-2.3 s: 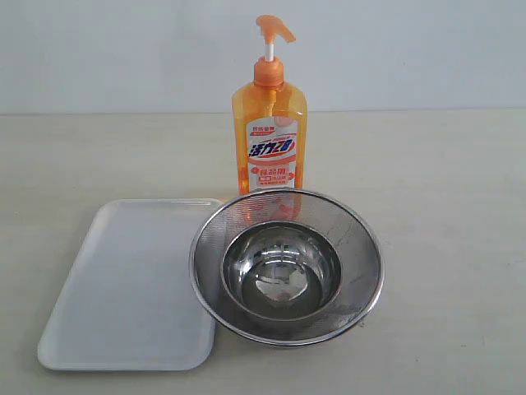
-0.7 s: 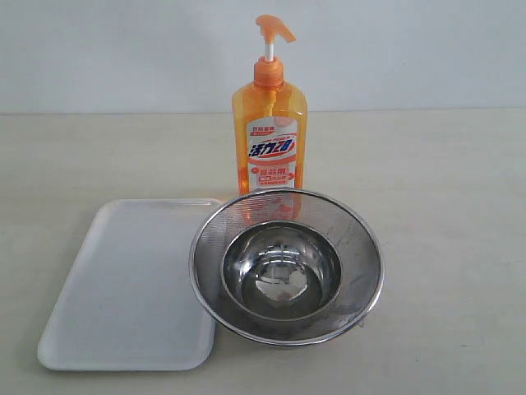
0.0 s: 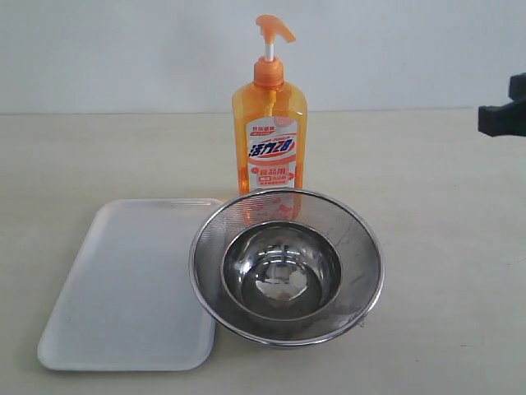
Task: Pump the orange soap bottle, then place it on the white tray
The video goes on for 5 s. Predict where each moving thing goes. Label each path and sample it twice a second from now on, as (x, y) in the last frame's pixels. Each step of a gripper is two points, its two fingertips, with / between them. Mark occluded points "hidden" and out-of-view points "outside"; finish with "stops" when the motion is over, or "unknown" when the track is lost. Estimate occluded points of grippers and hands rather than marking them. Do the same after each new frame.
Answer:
robot's right gripper: (515, 80)/(515, 80) (482, 38)/(482, 38) (458, 104)/(458, 104) (421, 105)/(421, 105) (406, 142)/(406, 142) (389, 89)/(389, 89) (394, 141)/(394, 141) (314, 139)/(314, 139) (312, 136)/(312, 136) (304, 143)/(318, 112) (273, 163)/(287, 115)

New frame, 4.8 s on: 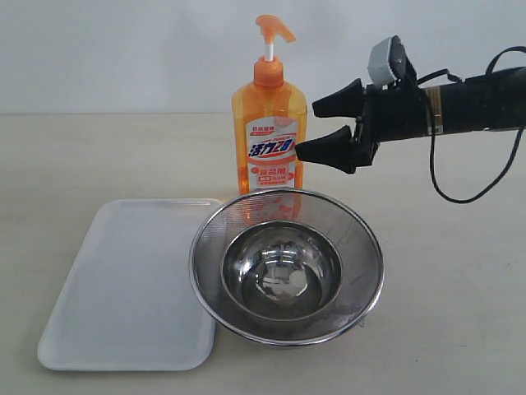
orange soap pump bottle: (270, 137) (268, 135) (267, 131) (270, 128) (292, 116) (358, 104) (443, 105) (459, 145) (444, 162) (434, 161) (463, 199)
robot's right gripper: (294, 149)/(310, 109) (252, 148)/(271, 96) (256, 131)/(272, 102) (256, 130)/(274, 102) (272, 118)/(296, 94) (343, 87)/(369, 69) (437, 73)/(487, 60) (428, 140)/(482, 124) (426, 151)/(483, 133) (401, 154)/(462, 127) (426, 188)/(492, 170)

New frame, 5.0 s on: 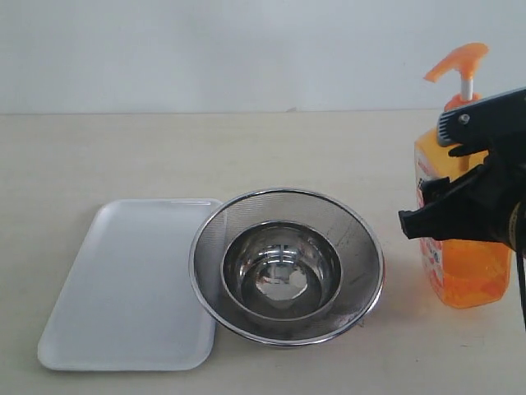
orange soap pump bottle: (464, 198) (448, 208) (438, 202) (428, 195) (420, 190) (421, 190) (421, 190) (422, 189) (424, 188) (422, 188) (418, 190)
robot's right gripper: (427, 187)/(493, 170) (411, 204)/(470, 173) (395, 184)/(452, 153) (386, 186)/(440, 156) (383, 186)/(439, 159) (384, 185)/(440, 158) (384, 185)/(440, 158) (384, 185)/(440, 158) (387, 182)/(444, 156) (386, 182)/(443, 157) (382, 184)/(439, 160)

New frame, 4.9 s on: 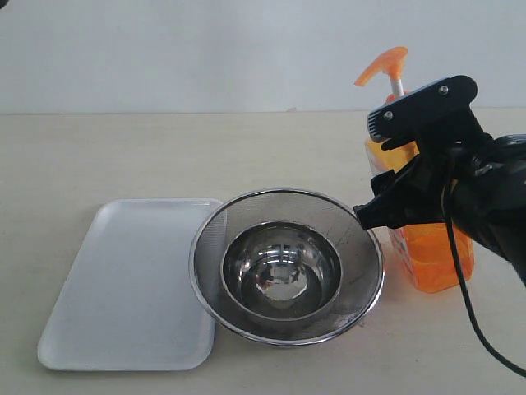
robot's left gripper: outside outside outside outside (383, 19)/(385, 20) (390, 45)/(392, 46) (396, 50)/(397, 51) (400, 52)/(401, 53) (400, 53)/(402, 53) outside (286, 123)/(287, 124)

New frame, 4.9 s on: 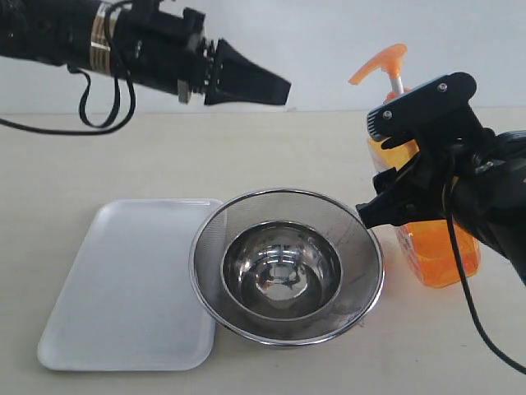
robot's left gripper: (290, 95)/(291, 95) (274, 169)/(276, 170) (280, 127)/(283, 127) (265, 172)/(268, 174) (302, 238)/(305, 240) (323, 259)/(326, 260) (326, 270)/(329, 271) (337, 260)/(339, 262) (337, 261)/(340, 262) (350, 234)/(353, 235) (333, 252)/(336, 253)

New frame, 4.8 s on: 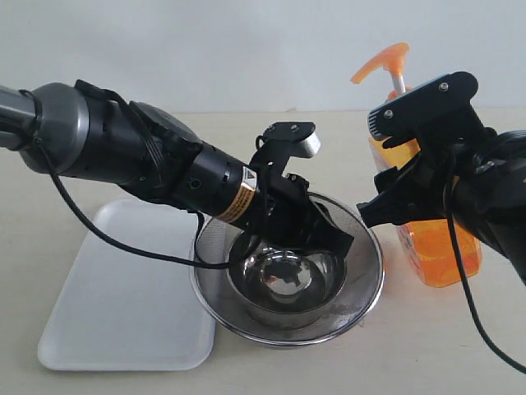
small steel bowl: (287, 268) (290, 267) (299, 264) (307, 261) stops
robot's left gripper: (347, 247)/(350, 248) (327, 265)/(330, 266) (347, 251)/(350, 252) (349, 220)/(352, 221) (290, 103)/(293, 104) outside (398, 39)/(401, 40) (388, 38)/(391, 39) (393, 47)/(397, 48) (376, 72)/(380, 73) (376, 72)/(380, 72)
robot's right gripper: (386, 180)/(443, 154) (386, 180)/(443, 154) (386, 180)/(443, 154) (387, 179)/(444, 154) (387, 179)/(444, 154) (381, 183)/(437, 158) stops

